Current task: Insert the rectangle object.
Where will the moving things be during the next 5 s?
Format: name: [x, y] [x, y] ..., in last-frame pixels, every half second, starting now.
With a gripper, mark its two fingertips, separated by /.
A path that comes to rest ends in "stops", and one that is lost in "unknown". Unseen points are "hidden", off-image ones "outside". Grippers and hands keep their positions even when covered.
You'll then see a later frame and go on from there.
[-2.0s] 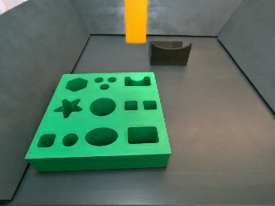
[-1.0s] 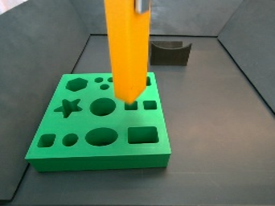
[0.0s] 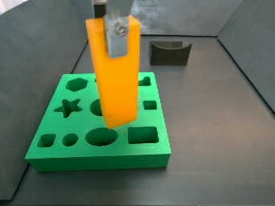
orange rectangular block: [116, 72] [125, 82] [137, 89] [151, 91] [154, 88] [154, 91] [151, 95] [150, 97] [145, 98] [150, 93] [149, 96]
gripper: [120, 55]/[109, 43] [127, 68]/[119, 52] [138, 82]/[134, 62] [155, 80]/[150, 62] [157, 78]/[153, 61] [157, 80]/[153, 63] [155, 85]/[151, 68] [153, 88]/[149, 70] [142, 90]/[140, 72] [150, 81]/[146, 63] [150, 86]/[146, 69]

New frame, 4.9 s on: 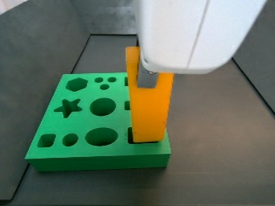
orange rectangular block: [149, 95] [149, 99] [148, 100] [150, 98] [157, 94] [161, 86] [163, 85] [165, 93] [159, 88] [158, 92] [155, 93]
gripper: [149, 85]/[145, 67] [149, 90]/[146, 72] [147, 90]/[145, 73] [152, 89]/[148, 71] [157, 87]/[151, 70] [151, 88]/[145, 70] [164, 68]/[156, 51] [167, 84]/[160, 65] [161, 78]/[154, 60] [157, 84]/[151, 65] [157, 87]/[152, 69]

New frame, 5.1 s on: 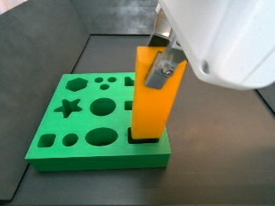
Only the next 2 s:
orange rectangular block: [155, 93] [149, 93] [152, 98] [144, 99] [139, 100]
gripper: [155, 86]/[150, 68] [147, 86]/[144, 67] [153, 91]/[149, 72] [138, 93]/[137, 74] [138, 101]/[136, 80]

